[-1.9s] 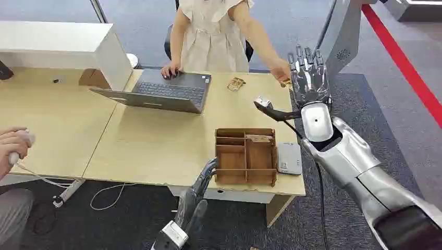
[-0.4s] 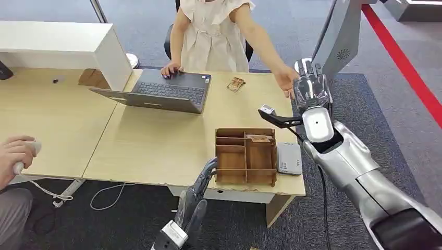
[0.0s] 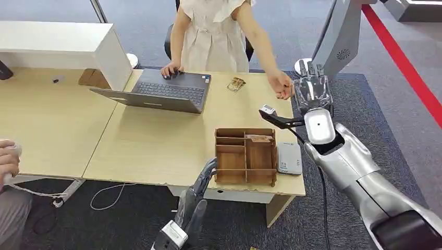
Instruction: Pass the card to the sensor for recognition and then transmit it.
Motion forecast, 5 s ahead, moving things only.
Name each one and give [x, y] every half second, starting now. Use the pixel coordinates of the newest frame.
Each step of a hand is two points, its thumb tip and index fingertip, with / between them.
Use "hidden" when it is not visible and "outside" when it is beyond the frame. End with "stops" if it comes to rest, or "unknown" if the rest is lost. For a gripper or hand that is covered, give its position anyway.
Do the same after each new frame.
gold card: hidden hidden hidden [280, 143] [280, 144] [285, 139] [294, 129] [299, 132] [294, 142] [291, 147] [291, 155]
left robot hand: [204, 201]/[215, 159] [195, 195]/[200, 153] [189, 195]/[193, 153] [182, 195]/[186, 155] [180, 196]/[184, 156] [179, 197]/[183, 156] [181, 196]/[186, 156] [182, 197]/[187, 155] [181, 198]/[186, 156] [179, 198]/[184, 155] [175, 198]/[178, 157]
right robot hand: [296, 87]/[297, 79] [302, 99]/[305, 91] [287, 131]/[291, 122] [278, 137]/[282, 128] [280, 138]/[284, 129] [285, 131]/[291, 123] [294, 123]/[300, 114] [298, 126]/[304, 117] [294, 134]/[300, 126] [289, 142]/[294, 133] [290, 149]/[295, 141]
human hand on the right: [291, 84]/[287, 97] [241, 83]/[229, 76] [239, 82]/[232, 79] stops
operator's human hand: [14, 143]/[19, 155] [10, 213]/[12, 224] [15, 229]/[17, 241] [32, 237]/[33, 245] [25, 234]/[27, 243] outside [31, 246]/[32, 249] outside outside outside outside

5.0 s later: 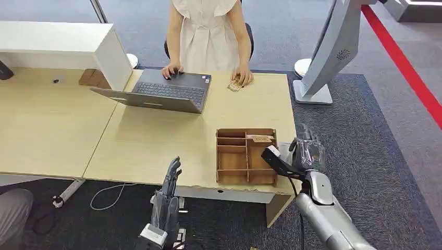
gold card: [291, 155] [291, 154] [288, 146] [288, 110] hidden hidden [266, 92] hidden [262, 82] [247, 77] [239, 81]
left robot hand: [175, 198]/[178, 157] [173, 199]/[175, 158] [174, 198]/[177, 158] [182, 195]/[188, 154] [200, 200]/[211, 158] [213, 205]/[226, 162] [219, 207]/[232, 163] [221, 207]/[234, 163] [220, 205]/[233, 162] [212, 201]/[222, 158] [198, 198]/[205, 155]
right robot hand: [290, 149]/[295, 141] [290, 150]/[295, 141] [287, 141]/[292, 133] [286, 104]/[291, 95] [269, 92]/[269, 82] [262, 84]/[261, 75] [265, 85]/[265, 75] [267, 84]/[267, 73] [265, 83]/[264, 58] [262, 93]/[271, 51] [262, 121]/[274, 77]
human hand on the right: [239, 82]/[232, 80] [239, 82]/[232, 80] [239, 82]/[232, 80] [239, 82]/[231, 78] [236, 68]/[242, 73] [247, 75]/[260, 73] [256, 84]/[265, 86] [260, 84]/[268, 89] [261, 78]/[266, 82] [247, 72]/[250, 76] [239, 77]/[243, 82]
operator's human hand: outside outside outside [5, 144]/[7, 153] [2, 119]/[3, 128] [1, 111]/[3, 120] [1, 109]/[3, 119] outside outside outside outside

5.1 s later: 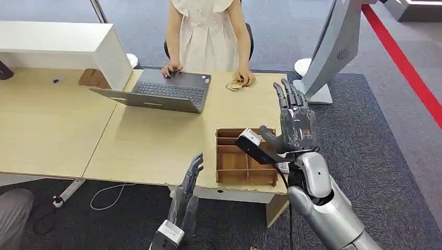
left robot hand: [195, 197]/[202, 154] [193, 196]/[199, 153] [190, 196]/[197, 153] [190, 197]/[197, 153] [190, 197]/[195, 153] [186, 196]/[190, 153] [183, 195]/[185, 153] [178, 196]/[181, 154] [177, 196]/[181, 155] [179, 196]/[184, 155] [181, 196]/[186, 155]
right robot hand: [262, 128]/[275, 84] [259, 131]/[269, 88] [251, 132]/[259, 93] [253, 124]/[264, 85] [275, 108]/[296, 67] [277, 126]/[294, 86] [260, 137]/[270, 98] [248, 146]/[253, 107] [244, 149]/[246, 110] [244, 150]/[244, 111] [244, 150]/[241, 112]
human hand on the left: [181, 69]/[172, 72] [170, 51]/[167, 58] [166, 55]/[166, 63] [174, 61]/[171, 68] [176, 61]/[173, 68] stops
human hand on the right: [238, 78]/[242, 84] [237, 79]/[243, 84] [237, 78]/[243, 84] [237, 78]/[243, 84] [235, 77]/[243, 84] [228, 78]/[243, 85] [231, 79]/[243, 84] stops
operator's human hand: outside [3, 199]/[3, 213] outside outside outside outside outside outside outside outside [3, 216]/[3, 228]

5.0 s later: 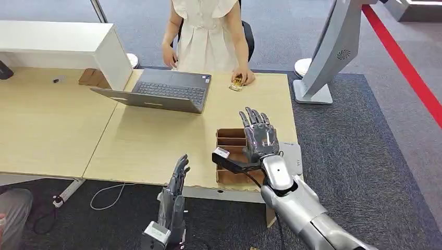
left robot hand: [181, 196]/[186, 155] [180, 197]/[186, 155] [179, 198]/[184, 155] [175, 198]/[179, 156] [173, 198]/[176, 156] [172, 198]/[174, 156] [171, 198]/[172, 156] [170, 197]/[170, 157] [168, 197]/[168, 156] stops
right robot hand: [244, 150]/[241, 112] [246, 146]/[240, 108] [246, 143]/[239, 105] [244, 140]/[236, 102] [241, 143]/[232, 105] [237, 151]/[227, 113] [237, 155]/[228, 117] [249, 149]/[242, 112] [251, 149]/[245, 112] [252, 148]/[245, 112] [256, 149]/[249, 112]

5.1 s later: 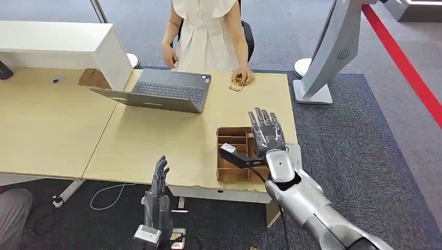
gold card: hidden [262, 138] [262, 138] [262, 138] [262, 138] [262, 138] [262, 138] [262, 137] [262, 137] [264, 133] [265, 124]
left robot hand: [165, 196]/[164, 156] [164, 196]/[163, 156] [164, 196]/[163, 156] [165, 194]/[165, 156] [170, 193]/[170, 154] [175, 193]/[177, 153] [176, 194]/[179, 154] [177, 194]/[179, 154] [177, 195]/[180, 154] [180, 194]/[183, 154] [185, 194]/[189, 153]
right robot hand: [256, 149]/[250, 113] [261, 148]/[255, 111] [271, 144]/[266, 108] [274, 143]/[269, 108] [264, 149]/[257, 113] [267, 148]/[261, 116] [267, 146]/[263, 119] [265, 144]/[263, 123] [264, 142]/[262, 127] [263, 131]/[264, 120] [264, 118]/[267, 110]

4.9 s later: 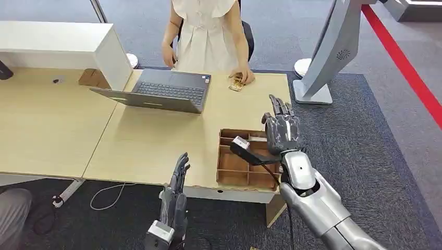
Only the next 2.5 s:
gold card: [265, 129] [265, 105] [251, 101] [253, 100] [255, 93] [254, 75]
left robot hand: [183, 194]/[186, 153] [192, 195]/[197, 153] [211, 200]/[221, 157] [222, 203]/[233, 161] [226, 203]/[236, 161] [223, 200]/[229, 157]
right robot hand: [263, 123]/[266, 115] [267, 98]/[271, 89] [249, 94]/[251, 84] [252, 97]/[253, 85] [261, 95]/[264, 76] [275, 88]/[290, 48]
human hand on the right: [230, 77]/[242, 83] [250, 52]/[261, 69] [246, 93]/[251, 108] [248, 88]/[254, 98] [253, 85]/[258, 91] [253, 69]/[256, 76]

